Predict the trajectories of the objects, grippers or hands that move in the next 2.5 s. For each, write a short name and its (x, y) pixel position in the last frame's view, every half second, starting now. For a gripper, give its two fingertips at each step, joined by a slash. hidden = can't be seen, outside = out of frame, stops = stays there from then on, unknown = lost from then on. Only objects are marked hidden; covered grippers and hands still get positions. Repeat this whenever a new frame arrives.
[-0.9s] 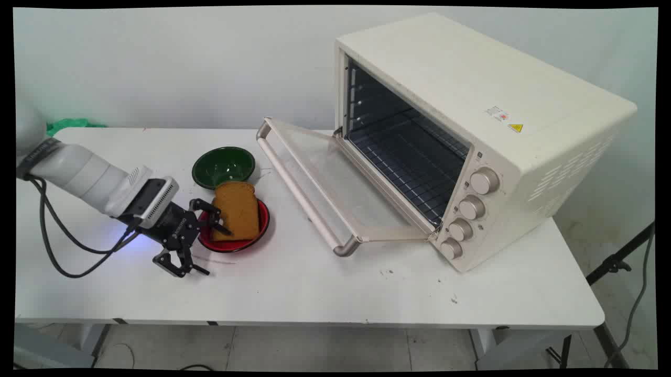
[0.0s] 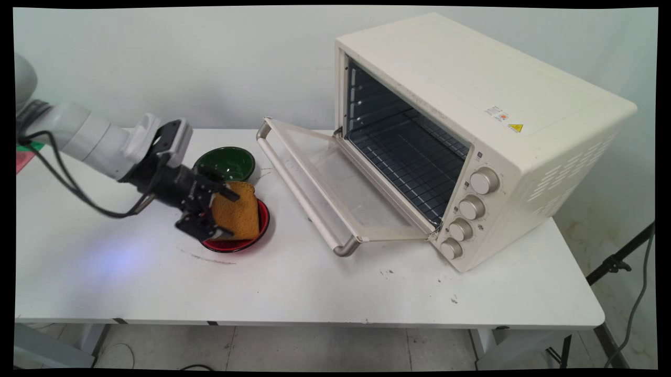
glass oven door: (340, 185) (340, 185) (341, 184) (342, 183) (352, 170) (368, 154)
robot gripper: (238, 197)/(232, 235) (258, 194)/(255, 223) (277, 191)/(279, 211) (297, 188)/(302, 199) (314, 173)/(317, 182) (339, 153)/(340, 159)

